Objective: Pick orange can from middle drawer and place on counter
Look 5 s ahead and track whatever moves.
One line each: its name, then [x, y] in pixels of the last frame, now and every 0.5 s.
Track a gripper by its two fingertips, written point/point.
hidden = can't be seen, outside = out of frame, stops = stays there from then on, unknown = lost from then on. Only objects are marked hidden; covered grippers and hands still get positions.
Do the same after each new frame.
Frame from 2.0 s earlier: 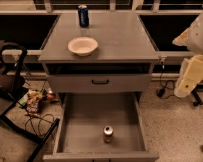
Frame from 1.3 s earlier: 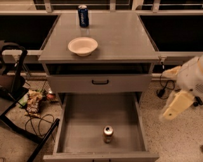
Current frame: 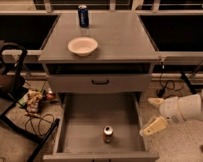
orange can: [108, 134] [108, 134] [108, 134] [108, 134] [108, 134] [107, 134] [107, 133] [113, 127] [122, 117] [132, 95] [135, 90]
robot gripper: [141, 133]/[148, 100] [133, 135]/[139, 103] [124, 136]/[129, 106] [116, 141]/[121, 111] [110, 141]/[114, 117] [104, 139]/[106, 121] [101, 136]/[102, 124] [106, 128]/[108, 117] [115, 117]/[117, 106] [124, 94]/[126, 84] [127, 88]/[129, 79]

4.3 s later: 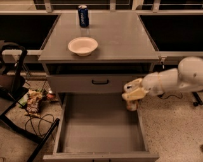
orange can: [131, 97] [134, 92] [134, 82] [134, 64] [136, 34] [132, 21] [128, 20] [124, 26] [124, 29] stops
robot gripper: [123, 96]/[125, 86] [126, 90]/[128, 81] [125, 80]/[128, 71] [125, 60]/[128, 52] [127, 28]/[131, 21] [125, 14]/[129, 9] [121, 13]/[125, 8] [117, 19]/[122, 15] [117, 22]/[122, 18] [116, 23]/[121, 19] [113, 27]/[119, 20]

